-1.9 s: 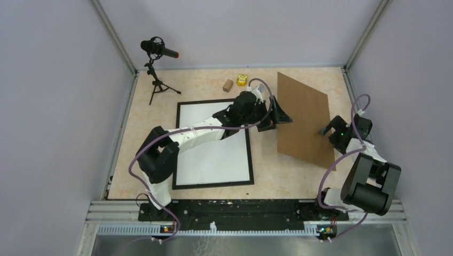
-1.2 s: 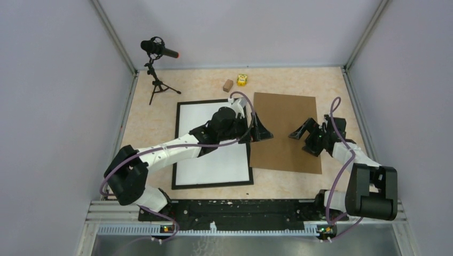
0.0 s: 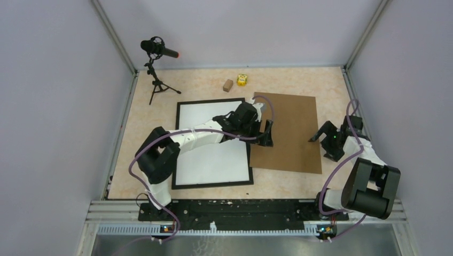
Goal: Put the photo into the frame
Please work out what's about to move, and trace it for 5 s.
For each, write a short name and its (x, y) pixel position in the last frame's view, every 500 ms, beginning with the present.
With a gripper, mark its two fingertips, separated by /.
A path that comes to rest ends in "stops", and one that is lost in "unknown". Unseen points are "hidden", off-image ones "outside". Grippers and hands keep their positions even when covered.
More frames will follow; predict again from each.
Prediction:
brown backing board: (286, 132) (286, 132) (286, 132) (288, 129) (290, 126) (292, 123) (266, 128) (242, 133) (235, 136) (232, 138) (230, 138)
robot's left gripper: (256, 141)/(272, 145) (255, 128)/(272, 131) (251, 131)/(268, 134) (254, 138)/(264, 134) (261, 133)/(264, 130) (273, 129)/(273, 128) (254, 131)/(254, 131) (217, 141)/(217, 141) (209, 145)/(210, 144) (205, 148)/(207, 147) (201, 148)/(203, 146)
robot's right gripper: (310, 141)/(325, 155) (311, 140)/(325, 154) (310, 139)/(325, 153) (309, 139)/(323, 153) (311, 139)/(325, 152) (309, 138)/(323, 152) (292, 137)/(305, 147) (279, 139)/(288, 148) (268, 139)/(275, 146) (262, 136)/(269, 144) (257, 135)/(263, 141)

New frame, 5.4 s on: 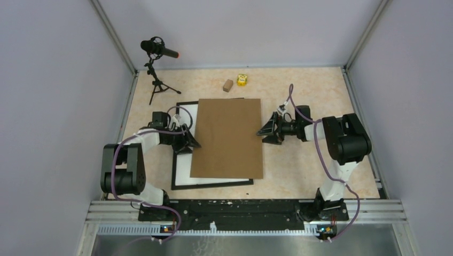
brown backing board: (228, 138) (228, 138) (228, 137) (227, 138) (232, 137) (240, 138) (243, 136) (242, 130) (242, 135) (237, 136) (235, 136)
black picture frame with white sheet: (212, 143) (213, 143) (213, 142) (217, 140) (222, 139) (232, 141) stops
robot's left gripper: (193, 151)/(200, 146) (176, 142)/(191, 135) (173, 147)/(183, 138) (181, 144)/(187, 138) (184, 143)/(187, 141) (194, 142)/(196, 141) (198, 142)/(200, 142) stops
robot's right gripper: (256, 134)/(261, 140) (255, 137)/(258, 141) (256, 140)/(257, 141) (255, 140)/(256, 140) (257, 139)/(257, 139) (266, 140)/(266, 140) (264, 130)/(267, 133) (264, 123)/(265, 123) (260, 124)/(260, 124) (258, 121)/(258, 121) (254, 124)/(254, 124)

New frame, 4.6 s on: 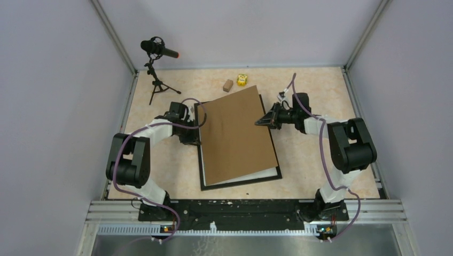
brown backing board: (236, 135) (235, 137) (235, 139) (235, 140) (235, 141) (235, 140) (234, 139) (235, 139) (237, 140) (233, 146) (233, 146)
robot's left gripper: (198, 144)/(201, 144) (197, 146)/(203, 144) (193, 146)/(206, 142) (192, 144)/(207, 139) (194, 152)/(209, 146) (198, 151)/(212, 145) (198, 151)/(212, 144) (202, 152)/(216, 146) (202, 151)/(217, 146) (190, 147)/(207, 144) (237, 153)/(248, 152)
robot's right gripper: (255, 123)/(255, 123) (254, 124)/(255, 125) (253, 131)/(262, 133) (260, 135)/(275, 136) (263, 142)/(273, 143) (260, 145)/(270, 147) (259, 138)/(272, 138) (256, 147)/(272, 147) (263, 141)/(277, 143) (264, 156)/(280, 158) (274, 173)/(278, 174)

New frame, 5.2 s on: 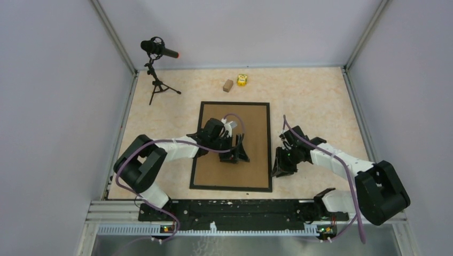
robot's left gripper: (239, 162)/(249, 160) (195, 139)/(210, 136) (188, 152)/(198, 150) (192, 155)/(198, 153) (195, 154)/(198, 153) (196, 154)/(198, 154) stops
robot's right gripper: (272, 175)/(276, 175) (270, 174)/(274, 174) (270, 174)/(273, 174) (270, 174)/(272, 175) (270, 175)/(272, 175) (269, 175)/(271, 175) (268, 175)/(272, 176) (263, 174)/(271, 175) (273, 143)/(279, 145) (272, 139)/(276, 140) (271, 139)/(274, 140)

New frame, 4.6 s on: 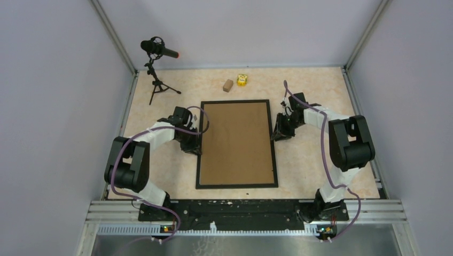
robot's right gripper: (272, 139)/(275, 140) (269, 140)/(272, 141) (260, 138)/(273, 140) (270, 110)/(276, 112) (270, 116)/(273, 117) (270, 116)/(273, 117) (269, 116)/(272, 117) (266, 112)/(271, 113) (270, 113)/(274, 114) (267, 116)/(271, 117) (267, 116)/(270, 117)

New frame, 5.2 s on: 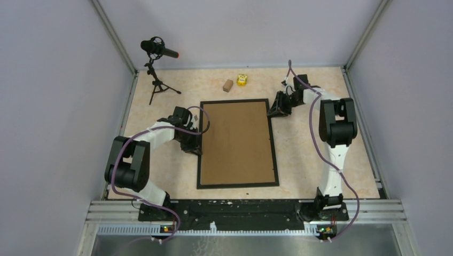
robot's left gripper: (200, 154)/(202, 154) (200, 154)/(202, 154) (200, 154)/(202, 154) (200, 154)/(202, 154) (200, 154)/(202, 154) (200, 154)/(202, 153) (206, 156)/(222, 157) (229, 202)/(245, 200) (230, 188)/(243, 181) (209, 174)/(219, 165) (184, 166)/(199, 153)
robot's right gripper: (268, 116)/(270, 117) (269, 116)/(271, 117) (268, 116)/(270, 117) (268, 117)/(270, 118) (266, 115)/(271, 115) (255, 113)/(268, 110) (270, 126)/(278, 126) (266, 124)/(276, 125) (270, 125)/(271, 126) (272, 137)/(273, 137) (258, 121)/(276, 123)

